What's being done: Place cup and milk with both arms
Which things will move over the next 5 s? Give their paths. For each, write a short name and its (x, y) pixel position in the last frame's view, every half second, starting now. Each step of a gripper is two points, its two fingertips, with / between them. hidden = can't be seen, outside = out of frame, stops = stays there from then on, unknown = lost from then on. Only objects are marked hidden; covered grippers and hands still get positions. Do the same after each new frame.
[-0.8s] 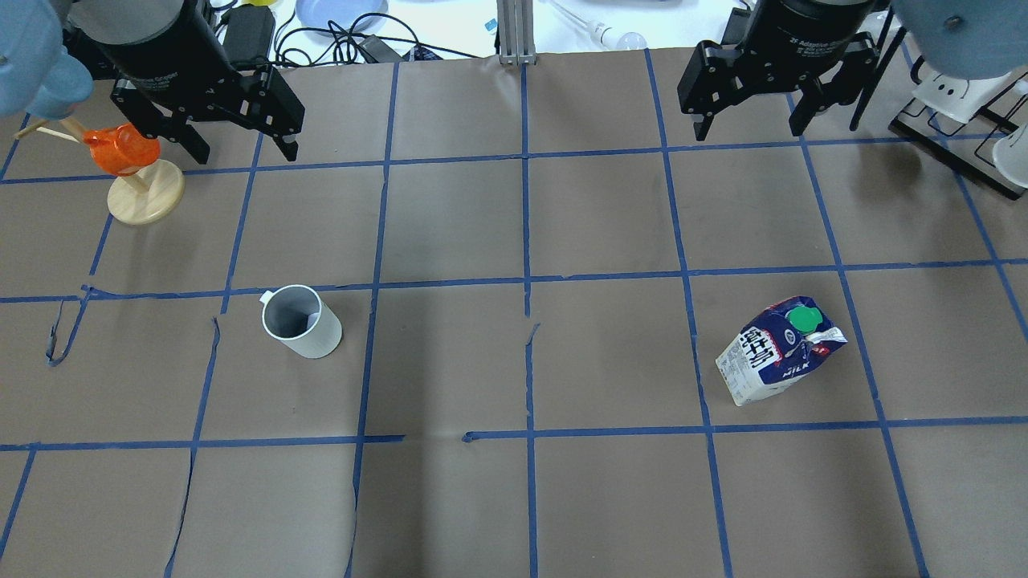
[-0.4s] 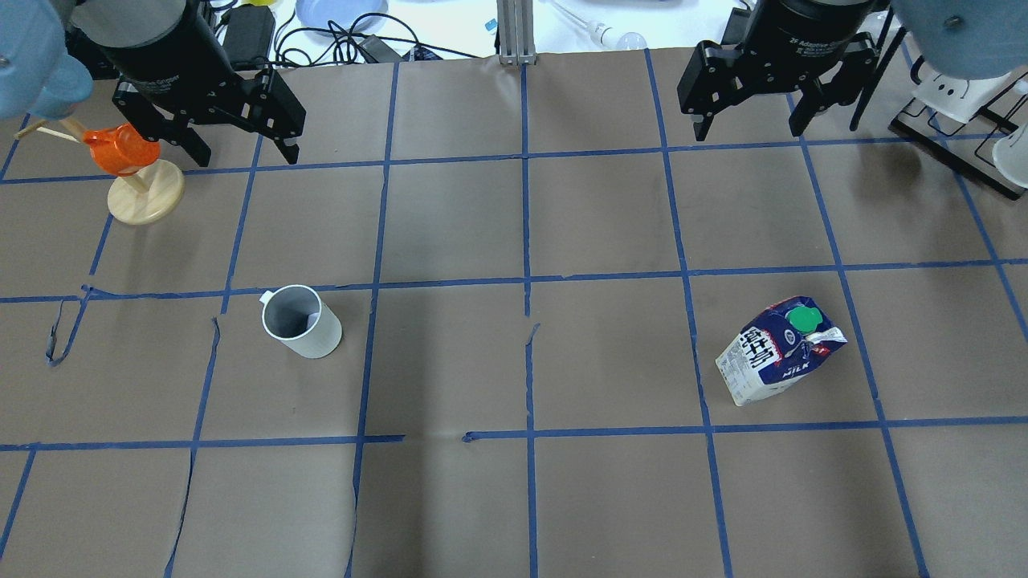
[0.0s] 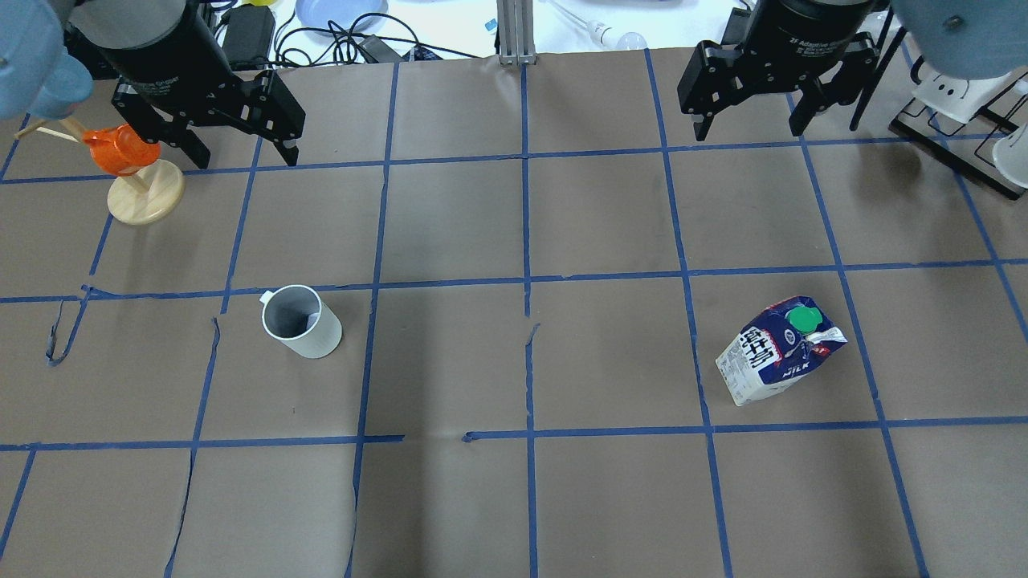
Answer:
robot's left gripper: (210, 166)/(291, 162) (210, 172)/(291, 169) (208, 174)/(290, 171) (211, 179)/(292, 176) (214, 186)/(294, 182) (212, 210)/(285, 203) (200, 281)/(267, 265) (203, 327)/(266, 308) (236, 339)/(293, 317) (246, 344)/(299, 323) (270, 330)/(280, 326)
robot's right gripper: (701, 134)/(789, 130) (701, 135)/(789, 131) (701, 135)/(789, 131) (701, 136)/(789, 132) (701, 136)/(788, 132) (703, 150)/(789, 146) (719, 222)/(795, 210) (758, 294)/(829, 274) (768, 343)/(832, 323) (776, 354)/(824, 338) (788, 331)/(814, 322)

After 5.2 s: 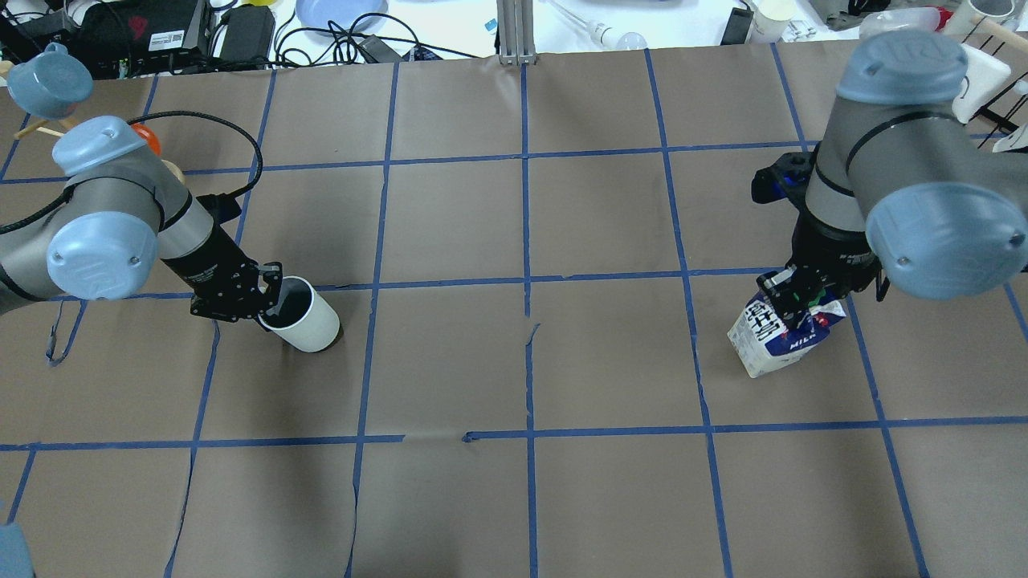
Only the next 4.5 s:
white mug: (299, 315) (312, 225) (370, 216) (435, 216) (499, 217) (512, 221) stops
blue and white milk carton: (784, 328) (772, 238) (735, 216) (694, 203) (653, 190) (624, 198) (598, 210) (583, 216) stops
robot's left gripper: (269, 316)/(272, 315) (279, 240)/(282, 238) (346, 201)/(348, 199) (445, 202)/(448, 200) (490, 231)/(493, 229) (492, 236)/(503, 229) (425, 197)/(476, 172) (328, 157)/(391, 139) (293, 134)/(362, 113) (245, 145)/(319, 122)
robot's right gripper: (793, 305)/(820, 297) (781, 223)/(808, 218) (736, 205)/(762, 203) (676, 204)/(703, 203) (641, 173)/(666, 172) (610, 187)/(635, 186) (578, 204)/(603, 204) (571, 205)/(605, 206) (572, 172)/(642, 172) (658, 152)/(742, 146)

